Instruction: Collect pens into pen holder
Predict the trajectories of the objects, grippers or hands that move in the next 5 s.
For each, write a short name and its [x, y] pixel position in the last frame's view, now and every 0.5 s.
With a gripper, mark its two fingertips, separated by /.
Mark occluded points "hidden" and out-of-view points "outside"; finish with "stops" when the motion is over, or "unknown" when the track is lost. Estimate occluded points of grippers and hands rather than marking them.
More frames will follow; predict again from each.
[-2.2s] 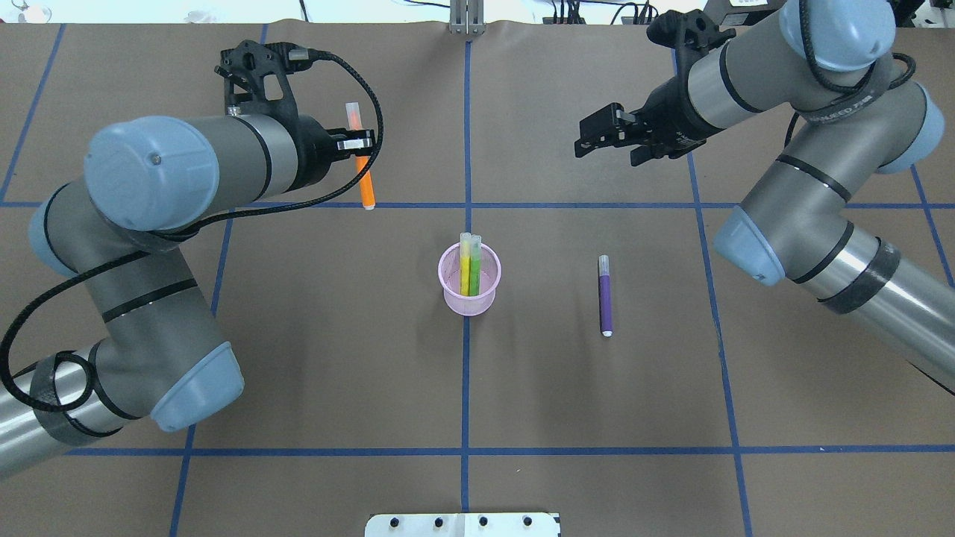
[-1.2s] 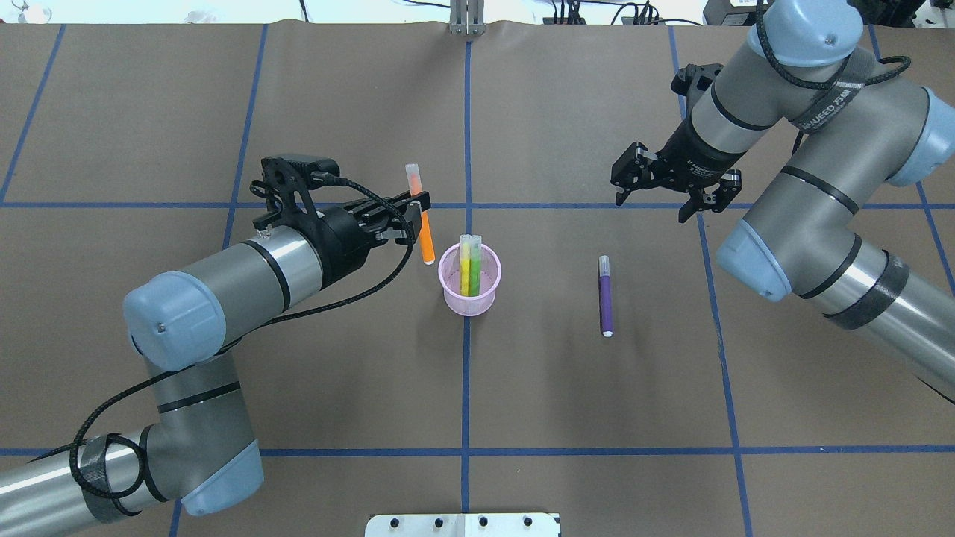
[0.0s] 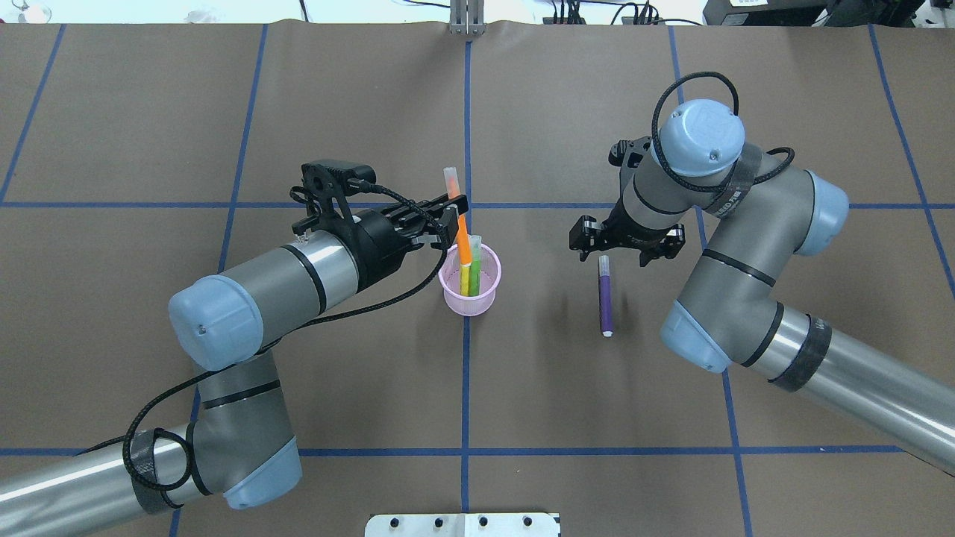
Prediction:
purple highlighter pen: [604, 295] [604, 295] [604, 295] [604, 295] [604, 295] [604, 295] [604, 295] [604, 295] [604, 294] [602, 275] [601, 244]
robot's right gripper: [581, 257]/[636, 262] [583, 274]/[634, 278] [589, 278]/[630, 280] [588, 279]/[628, 281] [586, 279]/[623, 281] [586, 279]/[621, 281] [587, 281]/[618, 283] [589, 283]/[617, 284] [596, 283]/[607, 284] [593, 265]/[603, 266] [591, 229]/[602, 229]

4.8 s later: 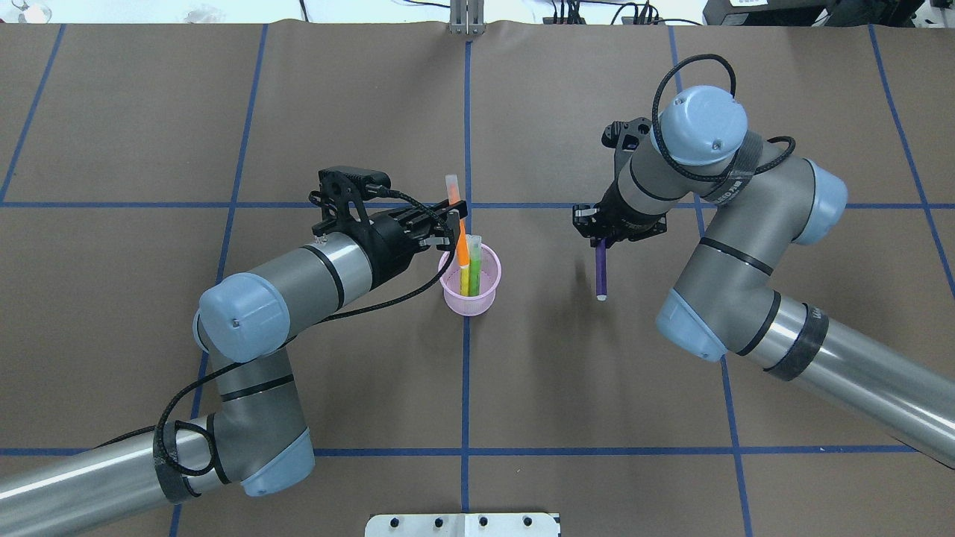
orange highlighter pen: [458, 221] [456, 226] [455, 234] [458, 245] [461, 256] [464, 265] stops
purple highlighter pen: [600, 258] [600, 231] [591, 212] [574, 185] [558, 157] [537, 137] [485, 178] [460, 216] [451, 240] [455, 252] [454, 261]
robot's left gripper: [456, 205]/[465, 207] [453, 209]/[462, 211] [452, 217]/[462, 218] [444, 215]/[471, 220] [425, 197]/[472, 204] [324, 141]/[374, 136] [205, 119]/[258, 120] [179, 126]/[232, 129] [176, 128]/[229, 132] stops
robot's right gripper: [591, 244]/[601, 245] [591, 219]/[602, 220] [584, 200]/[594, 201] [578, 170]/[589, 170] [558, 122]/[568, 122] [525, 114]/[536, 113] [470, 163]/[480, 159] [440, 203]/[450, 199] [435, 225]/[445, 221] [441, 238]/[451, 233] [426, 239]/[453, 226]

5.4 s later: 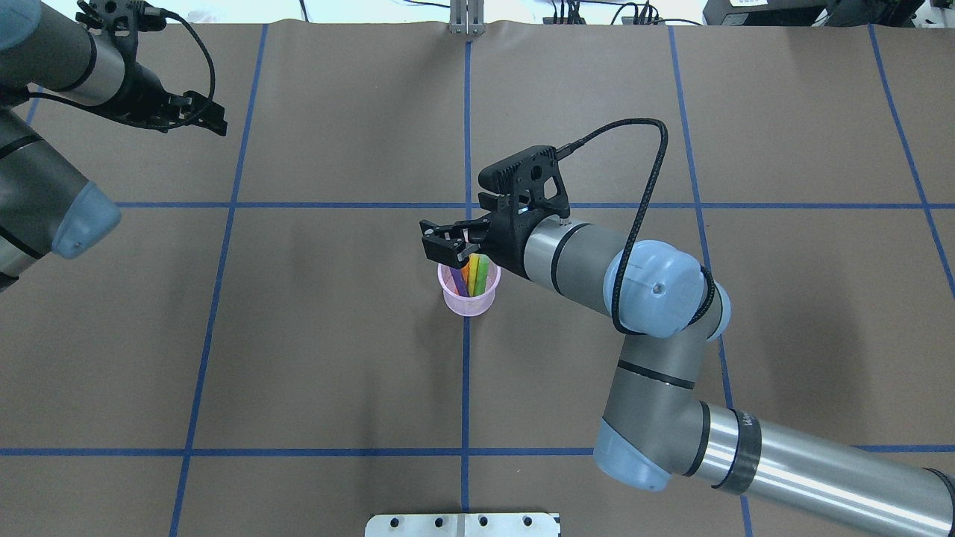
robot's left gripper: [170, 128]/[223, 131] [114, 105]/[171, 116] outside/[54, 95] outside outside outside outside outside outside outside outside
robot's right gripper: [424, 225]/[478, 199] [509, 192]/[568, 173] [624, 178]/[686, 178] [675, 167]/[738, 171] [778, 150]/[840, 154] [934, 143]/outside outside outside outside outside outside

